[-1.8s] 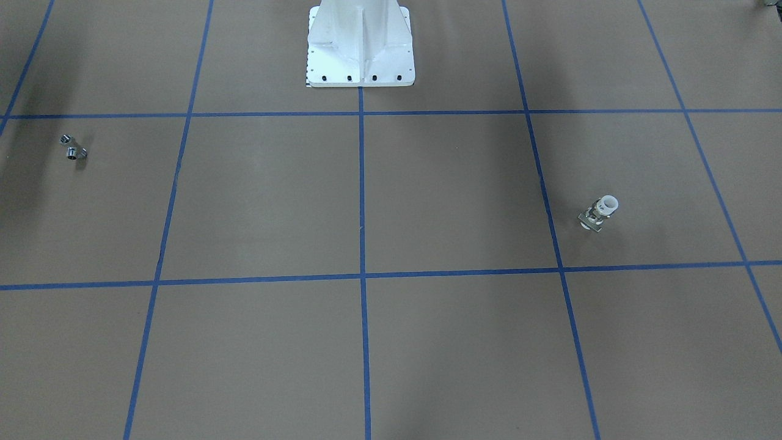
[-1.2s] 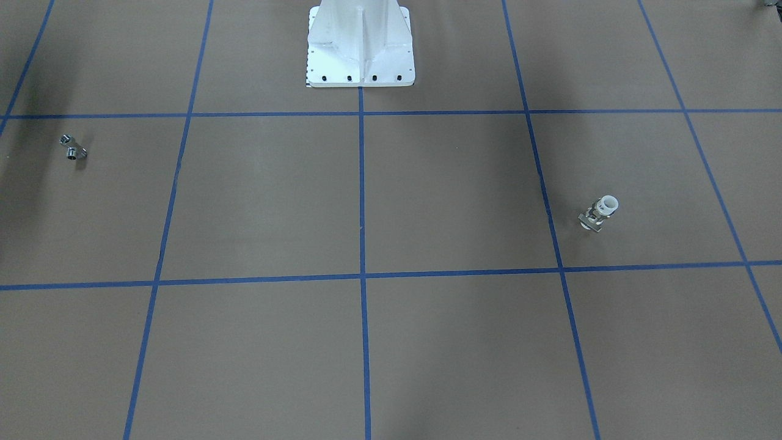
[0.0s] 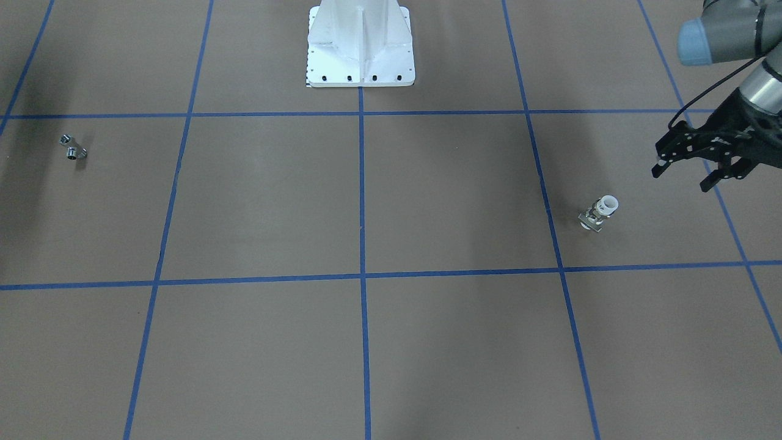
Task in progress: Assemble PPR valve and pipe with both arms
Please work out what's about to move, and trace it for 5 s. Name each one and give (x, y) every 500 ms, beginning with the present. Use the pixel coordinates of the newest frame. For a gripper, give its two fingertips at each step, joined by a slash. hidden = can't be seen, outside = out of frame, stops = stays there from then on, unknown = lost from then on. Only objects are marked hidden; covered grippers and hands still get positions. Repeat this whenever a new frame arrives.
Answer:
white PPR valve: (599, 213) (599, 213) (599, 213) (599, 213) (580, 208) (549, 203) (476, 203) (402, 204) (368, 203) (357, 200) (357, 200)
robot's left gripper: (702, 190)/(656, 177) (637, 205)/(594, 198) (622, 217)/(580, 210) (616, 217)/(584, 212) (606, 212)/(586, 209) (558, 201)/(537, 200) (449, 201)/(428, 203) (396, 202)/(375, 207) (376, 197)/(356, 202) (373, 196)/(349, 201) (376, 193)/(334, 199)

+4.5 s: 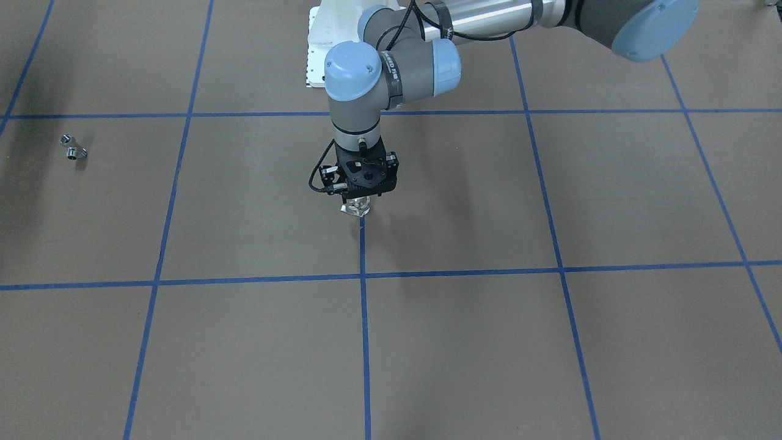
robot's left gripper: (373, 196)/(349, 201) (376, 193)/(334, 199) (424, 177)/(378, 178) (587, 171)/(535, 163) outside/(756, 153) outside stops
robot's right gripper: outside outside outside outside outside (25, 155)/outside (58, 136)/(12, 146) (83, 138)/(38, 147) (89, 139)/(47, 148) (80, 144)/(55, 149) (83, 144)/(59, 150)

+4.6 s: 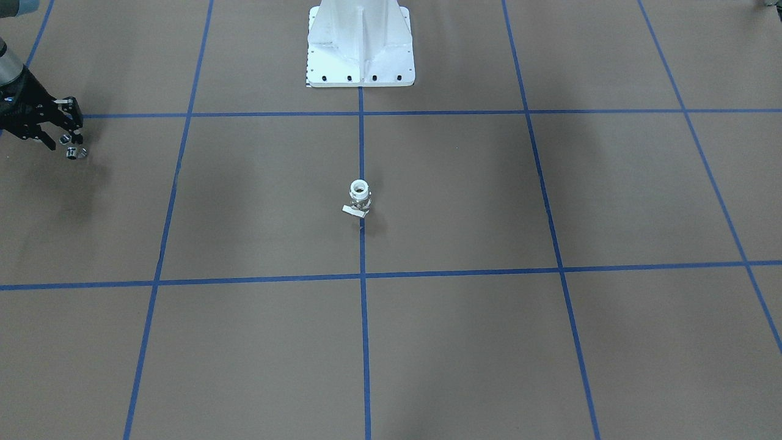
small metal pipe fitting: (73, 148) (76, 151) (79, 153) (96, 159) (150, 172) (205, 185) (304, 185) (343, 182) (356, 179) stops
robot's right gripper: (81, 144)/(55, 149) (84, 144)/(59, 150) (80, 147)/(66, 150) (92, 160)/(78, 163) (124, 192)/(110, 195) (203, 187)/(187, 189) (321, 186)/(305, 186) (371, 180)/(356, 179) stops

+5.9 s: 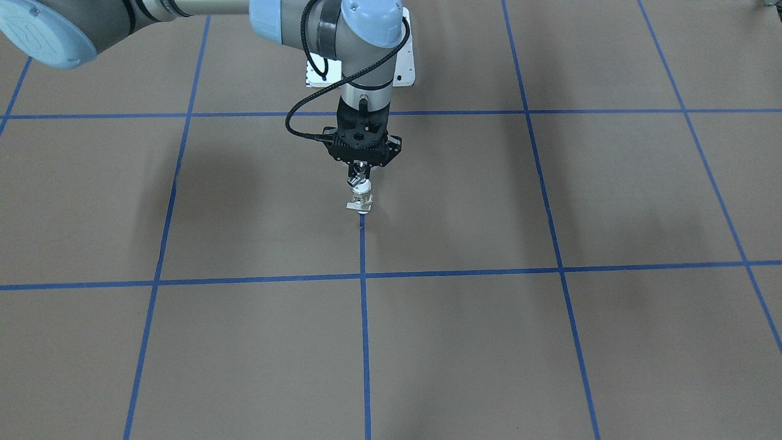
robot's right gripper: (366, 179)/(352, 177) (365, 180)/(351, 178) (380, 178)/(339, 173) (383, 178)/(334, 174) (318, 209)/(259, 211) (118, 249)/(48, 265) outside outside outside outside outside

